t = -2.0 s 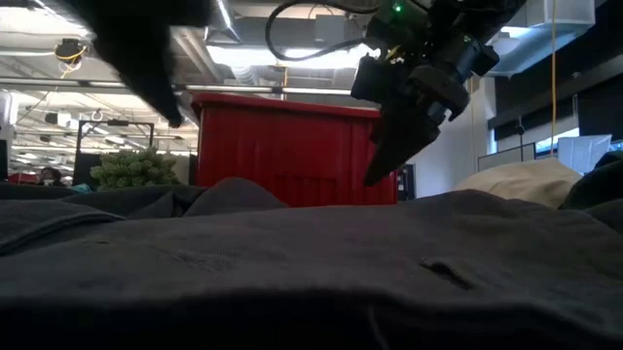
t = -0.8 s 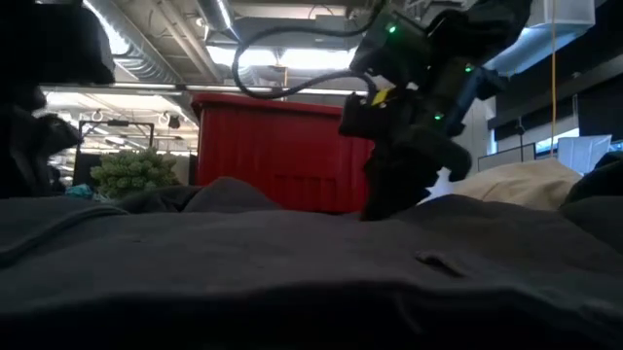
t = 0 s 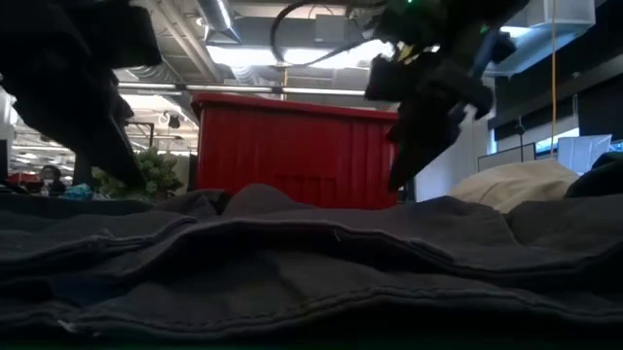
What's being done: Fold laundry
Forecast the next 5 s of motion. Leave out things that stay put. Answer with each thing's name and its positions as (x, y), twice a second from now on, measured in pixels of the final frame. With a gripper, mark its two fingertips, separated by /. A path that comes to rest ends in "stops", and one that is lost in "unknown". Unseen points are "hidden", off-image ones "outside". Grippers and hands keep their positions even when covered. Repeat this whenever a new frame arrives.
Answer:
dark green garment: (600, 187) (600, 187) (600, 187) (600, 187) (600, 187) (600, 186) (600, 179) (598, 160) (599, 165) (597, 161) (597, 159)
left gripper: (139, 190)/(145, 188) (181, 131)/(190, 127) (151, 124)/(212, 125) (151, 124)/(225, 131) (153, 133)/(233, 134) (152, 142)/(232, 145) (151, 149)/(227, 156) (151, 149)/(227, 156) (150, 149)/(226, 156) (148, 149)/(224, 157) (143, 151)/(222, 157)
right gripper: (390, 190)/(394, 191) (569, 134)/(611, 141) outside outside outside outside outside (591, 140)/(602, 140) (602, 156)/(613, 156) outside outside

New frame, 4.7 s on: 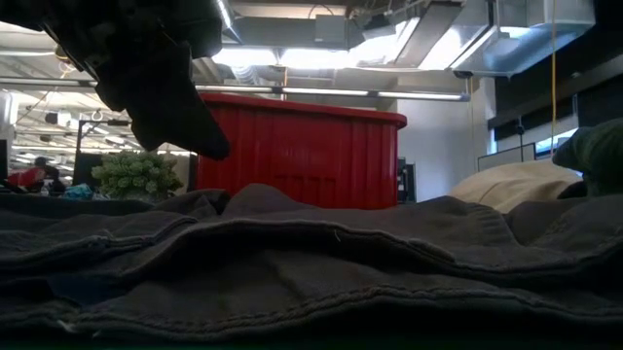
left gripper: (148, 150)/(224, 157) (139, 153)/(221, 157) (131, 155)/(218, 157) (126, 157)/(212, 157) (126, 157)/(211, 157) (117, 156)/(200, 155) (116, 156)/(199, 154) (115, 156)/(198, 153) (110, 156)/(194, 152) (107, 156)/(188, 153) (110, 154)/(188, 148)

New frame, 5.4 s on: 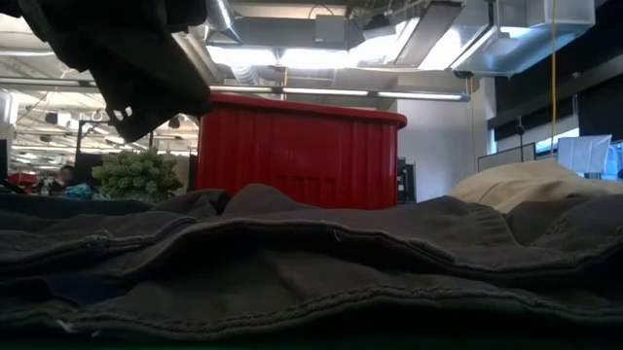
dark grey shorts: (311, 264) (311, 264) (311, 264) (311, 264) (311, 264) (313, 266) (313, 267) (313, 268) (313, 261) (312, 223) (311, 185)
left gripper: (129, 142)/(204, 114) (180, 119)/(241, 75) (260, 136)/(305, 136) (302, 196)/(324, 191) (288, 245)/(329, 236) (286, 272)/(311, 266) (285, 272)/(308, 267) (282, 273)/(304, 268) (282, 273)/(304, 268) outside outside
right gripper: outside (472, 48)/(522, 36) (459, 63)/(500, 54) (459, 89)/(500, 83) (453, 120)/(491, 120) (452, 128)/(498, 138) (429, 187)/(473, 202) (433, 215)/(475, 219) (426, 218)/(444, 220) outside outside

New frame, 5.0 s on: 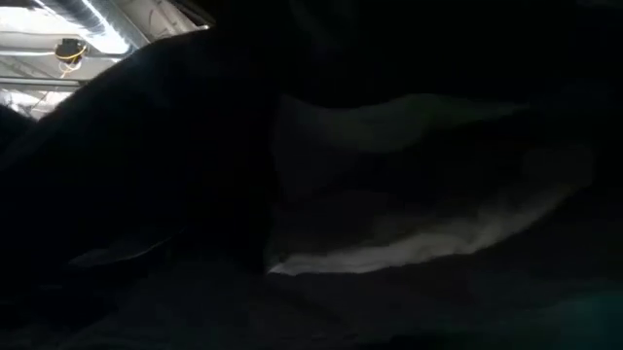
dark grey shorts: (311, 185) (294, 170) (277, 156) (208, 162) (172, 158) (161, 151) (161, 151) (160, 151) (159, 151) (160, 149) (157, 157)
right gripper: outside outside outside outside (243, 107)/(248, 109) (216, 123)/(221, 125) (216, 126)/(221, 128) stops

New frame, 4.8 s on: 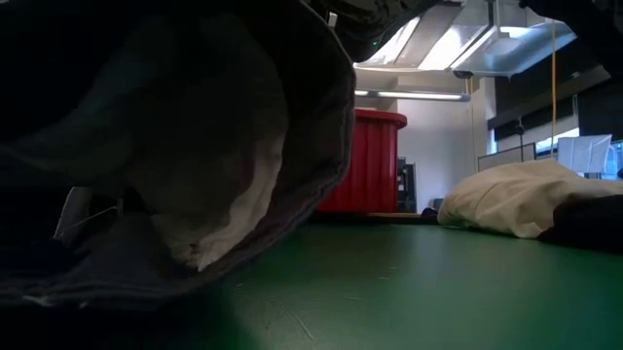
dark grey shorts: (164, 146) (148, 173) (134, 173) (129, 181) (123, 188) (118, 194) (115, 192) (111, 193) (107, 202) stops
left gripper: outside (63, 122)/(115, 86) (5, 83)/(47, 64) outside outside outside outside outside outside outside outside
right gripper: (216, 129)/(221, 131) (212, 129)/(221, 134) (212, 129)/(221, 134) (223, 136)/(231, 140) (233, 142)/(242, 146) (243, 140)/(252, 143) (253, 101)/(261, 103) (261, 59)/(268, 61) (266, 43)/(273, 46) (268, 29)/(274, 33) (260, 61)/(266, 66)

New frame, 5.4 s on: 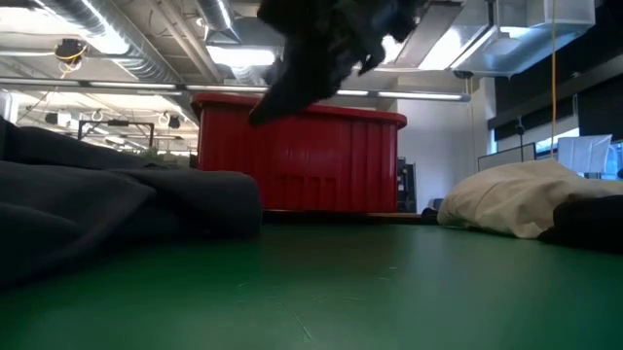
dark grey shorts: (107, 202) (107, 202) (107, 202) (107, 202) (107, 202) (108, 196) (106, 187) (97, 179) (94, 187) (92, 199) (90, 212)
left gripper: outside outside (102, 72)/(110, 69) (152, 134)/(161, 132) (155, 165)/(171, 164) (173, 167)/(189, 165) (166, 142)/(177, 140) (84, 102)/(94, 101) (49, 105)/(57, 103) (24, 117)/(32, 115) (0, 130)/(8, 127)
right gripper: (249, 120)/(255, 124) (260, 121)/(272, 129) (310, 77)/(342, 96) (328, 80)/(357, 102) stops

